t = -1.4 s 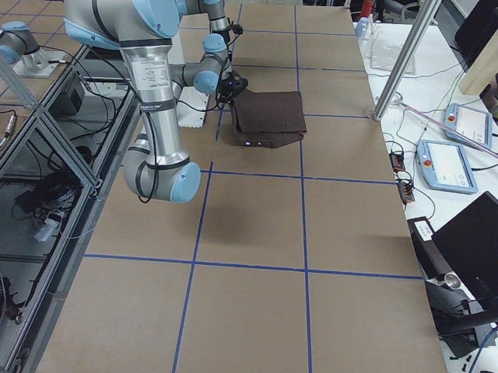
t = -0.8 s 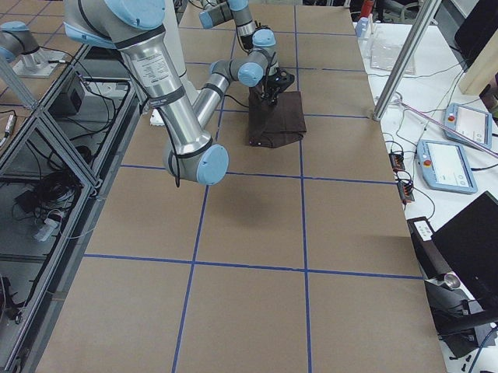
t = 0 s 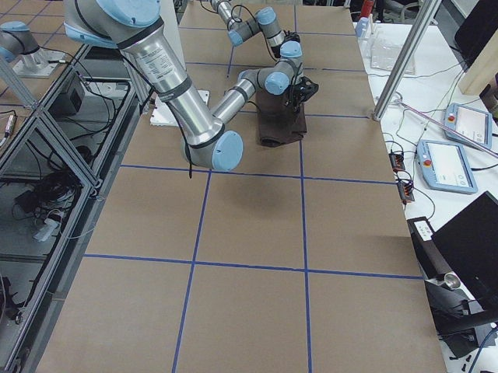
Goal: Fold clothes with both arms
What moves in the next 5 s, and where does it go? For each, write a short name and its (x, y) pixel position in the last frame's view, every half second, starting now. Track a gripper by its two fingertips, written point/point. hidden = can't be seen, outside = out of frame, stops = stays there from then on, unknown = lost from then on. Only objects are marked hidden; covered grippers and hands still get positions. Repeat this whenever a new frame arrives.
robot's left gripper: (292, 77)/(293, 78) (308, 82)/(310, 83) (318, 65)/(322, 70) (313, 41)/(313, 47) (311, 6)/(307, 14) (298, 4)/(295, 10) (287, 0)/(283, 6) outside/(279, 5) outside outside outside
robot's right gripper: (298, 112)/(298, 112) (315, 120)/(315, 120) (340, 118)/(332, 129) (356, 147)/(349, 165) (353, 199)/(355, 222) (313, 217)/(315, 242) (304, 222)/(307, 246) (307, 217)/(310, 241) (305, 219)/(308, 243) (306, 215)/(310, 239) (307, 214)/(311, 238)

